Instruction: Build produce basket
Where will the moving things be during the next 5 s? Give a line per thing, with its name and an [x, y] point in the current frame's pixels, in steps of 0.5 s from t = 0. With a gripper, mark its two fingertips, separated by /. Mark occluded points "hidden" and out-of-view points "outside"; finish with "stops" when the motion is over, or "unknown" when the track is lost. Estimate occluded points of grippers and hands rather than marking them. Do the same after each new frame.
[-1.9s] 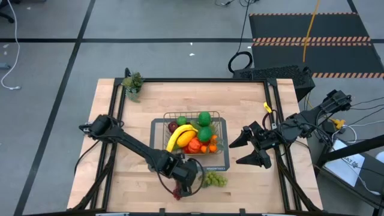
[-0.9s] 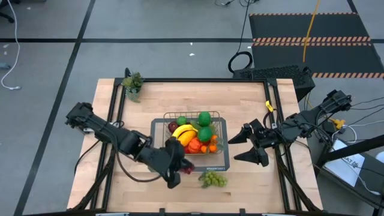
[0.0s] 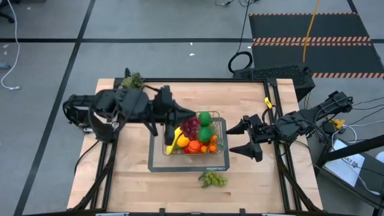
red grape bunch: [190, 128] [188, 122] [178, 111] [171, 102] [163, 97] [161, 95] [163, 101] [167, 117] [178, 129] [181, 127] [179, 125]
robot's left gripper: [196, 115]/[196, 115] [196, 108]/[196, 108] [181, 96]/[181, 96] [175, 87]/[175, 87] [168, 87]/[168, 87] [166, 88]/[166, 88] [169, 94]/[169, 94] [169, 97]/[169, 97] [180, 113]/[180, 113] [189, 114]/[189, 114] [181, 121]/[181, 121]
robot's right gripper: [229, 149]/[226, 133] [229, 149]/[226, 133] [227, 141]/[226, 126] [223, 130]/[225, 119] [213, 130]/[216, 121] [209, 130]/[211, 122] [209, 130]/[211, 119] [209, 136]/[210, 123] [211, 139]/[211, 132] [219, 133]/[219, 130] [223, 124]/[223, 121]

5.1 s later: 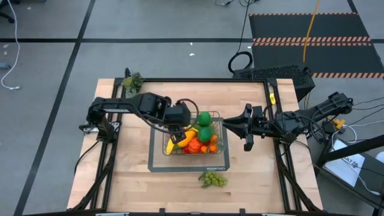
robot's left gripper: [179, 122]/[179, 122] [185, 125]/[185, 125] [190, 125]/[190, 125] [193, 121]/[195, 126] [192, 122]/[197, 129] [185, 133]/[188, 137] [178, 165]/[179, 170] [164, 173]/[166, 179] [161, 180]/[163, 185] stops
robot's right gripper: [223, 124]/[223, 121] [223, 124]/[223, 121] [224, 128]/[224, 125] [224, 134]/[224, 131] [230, 154]/[228, 152] [227, 170]/[227, 168] [212, 189]/[212, 186] [206, 190]/[205, 186] [203, 190]/[202, 185] [202, 181]/[198, 173] [204, 182]/[201, 173]

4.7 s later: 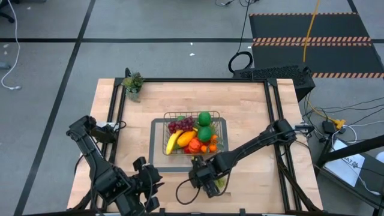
green grape bunch: [214, 179] [217, 180] [221, 181] [223, 181] [222, 176] [219, 159] [221, 133] [229, 118] [231, 117] [234, 121] [239, 128]
robot's left gripper: [162, 179]/[164, 184] [162, 178]/[164, 183] [163, 176]/[165, 182] [163, 176]/[165, 182] [164, 176]/[165, 181] [165, 173]/[167, 178] [164, 160]/[166, 165] [165, 158]/[167, 163] stops
robot's right gripper: [200, 185]/[196, 176] [204, 179]/[201, 172] [210, 175]/[209, 173] [215, 173]/[215, 173] [216, 176]/[216, 176] [211, 156]/[211, 156] [220, 120]/[220, 120] [237, 97]/[237, 97] [233, 107]/[233, 107] [236, 112]/[236, 112] [244, 121]/[244, 121]

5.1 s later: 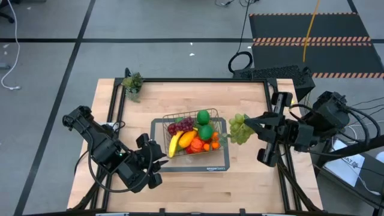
green grape bunch: [239, 129] [239, 131] [239, 132] [235, 131] [215, 129] [199, 135] [185, 143] [183, 143] [182, 145] [179, 146] [176, 151]
robot's left gripper: [167, 156]/[168, 161] [166, 157]/[168, 162] [166, 158]/[168, 163] [166, 159]/[168, 164] [166, 159]/[168, 164] [167, 158]/[169, 163] [168, 156]/[170, 161] [168, 156]/[170, 161] [168, 156]/[169, 161] [171, 148]/[172, 153] [169, 107]/[172, 111]
robot's right gripper: [245, 121]/[245, 121] [244, 116]/[244, 116] [243, 111]/[243, 111] [239, 108]/[239, 108] [214, 114]/[214, 114] [197, 118]/[197, 118] [182, 128]/[182, 128] [181, 131]/[181, 131] [185, 132]/[187, 130] [197, 130]/[200, 124] [232, 112]/[232, 108]

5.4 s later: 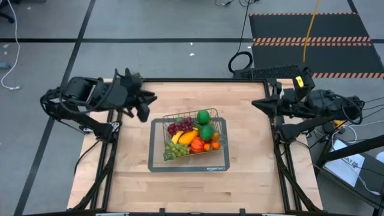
robot's left gripper: [156, 94]/[158, 97] [154, 114]/[154, 115] [162, 123]/[162, 124] [161, 129]/[161, 129] [160, 129]/[160, 129] [160, 128]/[160, 128] [160, 127]/[160, 128] [160, 127]/[160, 128] [156, 131]/[156, 131] [153, 131]/[153, 131] [153, 130]/[153, 130]
robot's right gripper: [250, 103]/[250, 103] [240, 122]/[240, 122] [234, 129]/[234, 129] [234, 133]/[234, 133] [236, 132]/[236, 132] [238, 123]/[238, 123] stops

